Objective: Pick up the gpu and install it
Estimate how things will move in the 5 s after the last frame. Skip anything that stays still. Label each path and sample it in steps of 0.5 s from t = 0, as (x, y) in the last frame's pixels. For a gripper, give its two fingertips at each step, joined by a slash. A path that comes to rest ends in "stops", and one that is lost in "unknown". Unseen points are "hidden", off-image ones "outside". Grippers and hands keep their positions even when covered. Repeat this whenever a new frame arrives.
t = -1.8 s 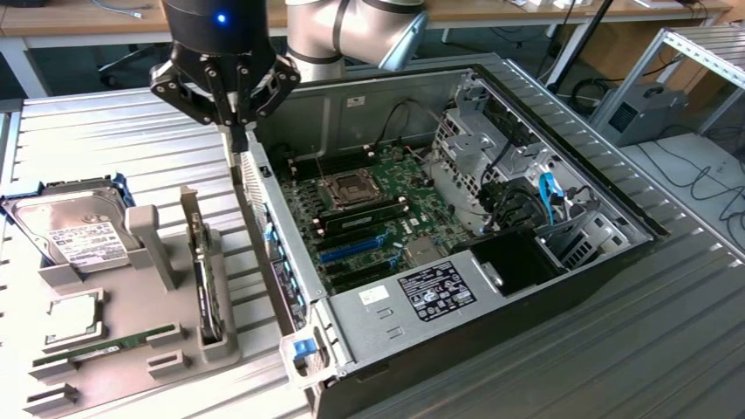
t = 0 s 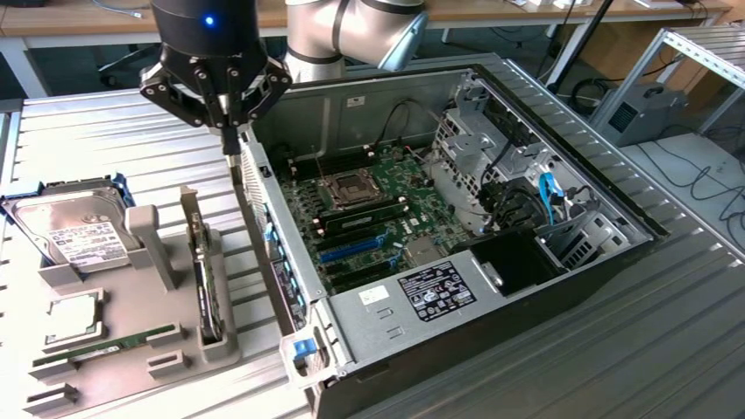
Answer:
gripper: (234, 149)/(233, 149) (232, 149)/(232, 149) (231, 149)/(231, 150) (230, 150)/(229, 150) (228, 150)/(227, 150) (225, 151)/(225, 151) (222, 152)/(222, 152) (220, 152)/(219, 152) (216, 153)/(216, 153) (213, 153)/(213, 153) (209, 154)/(208, 154)

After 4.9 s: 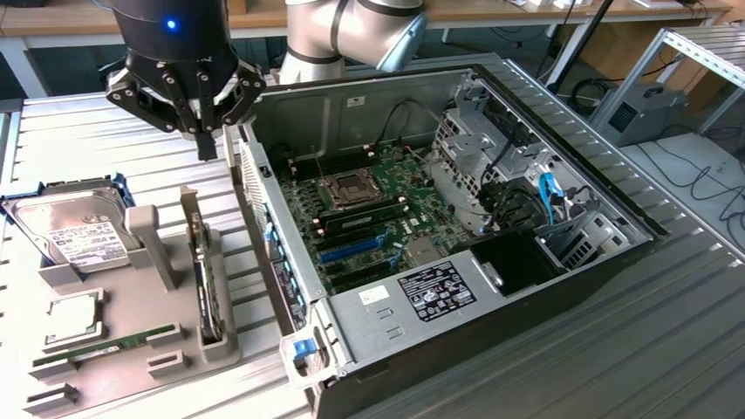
gripper: (210, 154)/(209, 154) (207, 155)/(206, 155) (207, 157)/(207, 157) (209, 163)/(208, 163) (210, 166)/(209, 166) (211, 169)/(210, 169) stops

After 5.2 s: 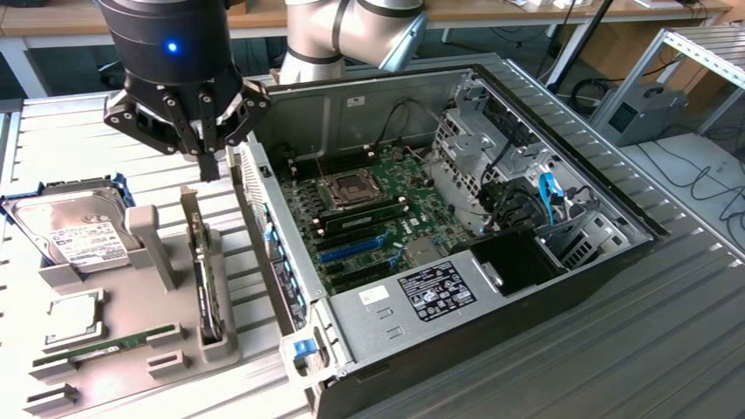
gripper: (212, 175)/(212, 175) (213, 176)/(212, 176) (214, 180)/(213, 180) (214, 181)/(213, 181) (214, 182)/(214, 182) (215, 184)/(214, 184) (215, 185)/(214, 185) (215, 186)/(215, 186) stops

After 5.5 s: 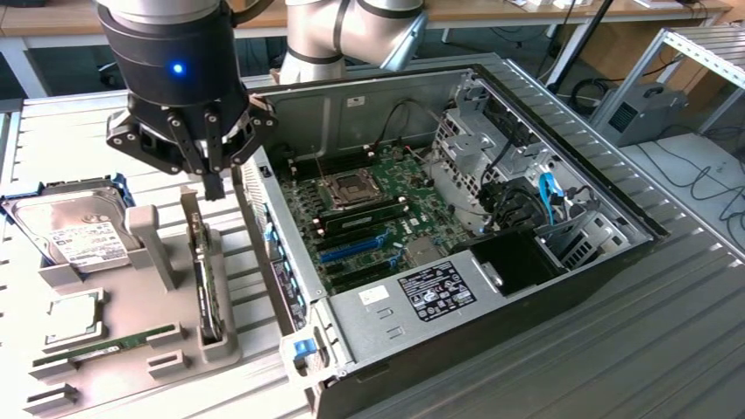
gripper: (218, 193)/(217, 193) (218, 195)/(217, 195) (218, 197)/(218, 197) (219, 198)/(218, 198) (219, 200)/(219, 200) (220, 201)/(219, 201) (220, 202)/(219, 203) (220, 204)/(220, 204) stops

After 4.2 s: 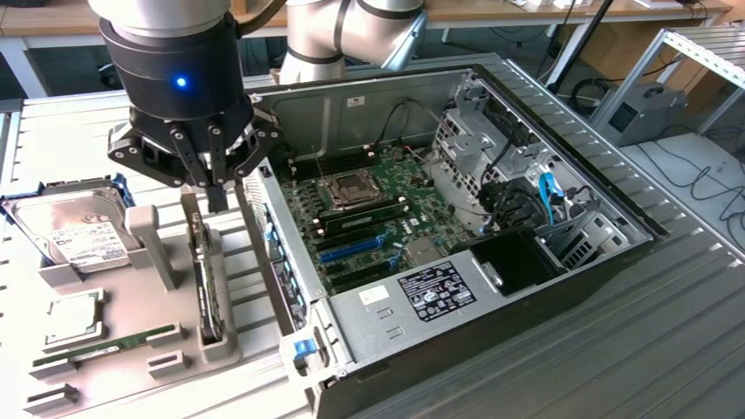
gripper: (221, 205)/(220, 205) (221, 207)/(221, 207) (222, 209)/(221, 209) (223, 212)/(222, 212) (223, 213)/(222, 213) (223, 213)/(222, 213) (223, 213)/(222, 213) (235, 211)/(210, 216) (240, 209)/(204, 216) stops

